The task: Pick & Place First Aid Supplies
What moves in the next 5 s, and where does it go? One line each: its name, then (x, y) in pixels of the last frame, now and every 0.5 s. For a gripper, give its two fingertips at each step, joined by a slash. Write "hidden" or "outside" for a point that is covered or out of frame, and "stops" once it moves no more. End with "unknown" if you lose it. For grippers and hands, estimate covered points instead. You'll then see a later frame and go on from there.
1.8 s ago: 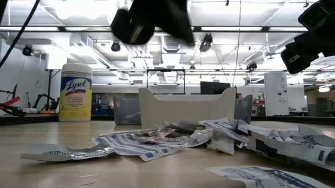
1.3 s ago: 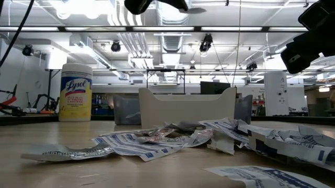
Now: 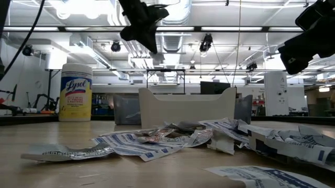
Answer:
small white sachet: (157, 56) (152, 58) (151, 68) (146, 89) hidden hidden hidden hidden hidden hidden hidden
robot's left gripper: (155, 52)/(155, 52) (151, 54)/(151, 54) (148, 65)/(148, 65) (146, 83)/(146, 83) (143, 105)/(143, 105) (141, 106)/(143, 105) (147, 67)/(154, 63) (167, 1)/outside outside (182, 14)/outside (146, 15)/outside

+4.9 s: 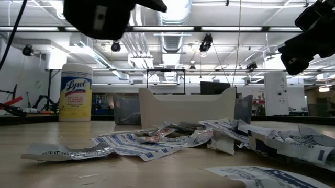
white sachet with blue label: (268, 178) (268, 178) (268, 178) (268, 178) (268, 178) (268, 178) (268, 178) (268, 178) (267, 178) (264, 180) (252, 176)
robot's left gripper: (162, 10)/outside (93, 76)/(103, 56) (67, 97)/(73, 88) (54, 75)/(58, 63) (55, 73)/(59, 62) (54, 73)/(56, 63) (50, 61)/(51, 50) (49, 57)/(48, 46) stops
robot's right gripper: (285, 46)/(280, 51) (280, 13)/(276, 19) outside outside outside outside outside/(248, 4) (274, 92)/(232, 105) (276, 142)/(232, 142) (257, 184)/(226, 171) (237, 176)/(227, 171)

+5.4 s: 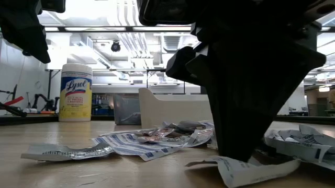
white sachet with blue label: (243, 169) (198, 130) (140, 39) (132, 27) (125, 15) (122, 11) (120, 11) (119, 12) (117, 26) (122, 56) (140, 62)
robot's left gripper: (49, 57)/(48, 47) (50, 57)/(48, 46) (76, 33)/(75, 15) outside (104, 15)/outside (109, 14)/outside (117, 23)/(121, 1) (123, 21)/(126, 5) (124, 19)/(124, 19) (120, 56)/(120, 56) (144, 50)/(144, 50)
robot's right gripper: (225, 170)/(225, 170) (195, 118)/(195, 118) (147, 39)/(147, 39) (140, 27)/(140, 27) (133, 17)/(133, 17) (130, 14)/(130, 14) (127, 13)/(127, 13) (128, 14)/(128, 14) (127, 14)/(128, 15) (199, 44)/(199, 47) (234, 27)/(232, 28)

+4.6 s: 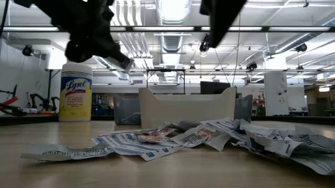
white sachet with blue label: (123, 63) (144, 62) (156, 76) hidden hidden hidden hidden hidden hidden hidden hidden
robot's left gripper: (125, 58)/(125, 58) (146, 51)/(146, 51) (158, 73)/(158, 73) (152, 94)/(152, 94) (148, 98)/(148, 98) (148, 98)/(148, 98) (148, 98)/(148, 98) (148, 98)/(148, 98) (143, 94)/(149, 94) (145, 68)/(153, 66) (155, 46)/(163, 40)
robot's right gripper: (216, 46)/(214, 48) (237, 22)/(235, 23) outside outside outside outside/(284, 1) (288, 15)/(287, 17) (292, 21)/(290, 23) (292, 18)/(290, 20) (292, 18)/(290, 20) (291, 15)/(289, 17)

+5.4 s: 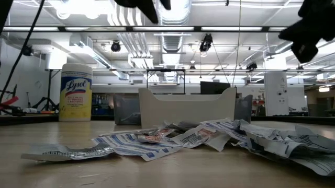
robot's left gripper: (155, 24)/(166, 14) (176, 0)/outside (201, 26)/(222, 2) (172, 42)/(196, 18) (136, 62)/(161, 43) (94, 89)/(111, 83) (61, 88)/(73, 84) (50, 84)/(57, 78) (69, 63)/(68, 54) (74, 49)/(70, 37) (69, 41)/(59, 29)
robot's right gripper: (280, 36)/(279, 38) (275, 38)/(274, 39) (275, 32)/(274, 34) (275, 39)/(274, 40) (275, 38)/(274, 40) (278, 17)/(277, 20) (272, 9)/(270, 12) (272, 5)/(269, 9) (313, 6)/(308, 12) outside outside

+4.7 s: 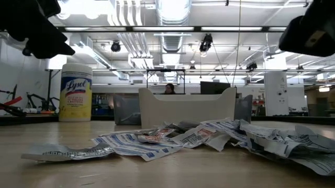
thin white packet: hidden hidden hidden hidden hidden hidden hidden hidden hidden (109, 3) (117, 26)
large crumpled printed wrappers: (289, 145) (289, 145) (288, 145) (286, 146) (292, 145) (306, 143) stops
folded white wrapper with blue print: (223, 133) (223, 133) (224, 132) (225, 132) (228, 133) (240, 139) stops
robot's left gripper: (73, 47)/(67, 36) (67, 37)/(56, 25) (60, 49)/(48, 37) (59, 49)/(47, 38) (59, 49)/(47, 38) (59, 50)/(46, 38) (59, 50)/(46, 39) (59, 50)/(46, 39) (59, 50)/(46, 38) (57, 49)/(43, 36) (57, 48)/(44, 36)
robot's right gripper: outside outside/(327, 121) (334, 145)/(322, 147) outside outside outside outside outside outside outside (134, 38)/(134, 38)

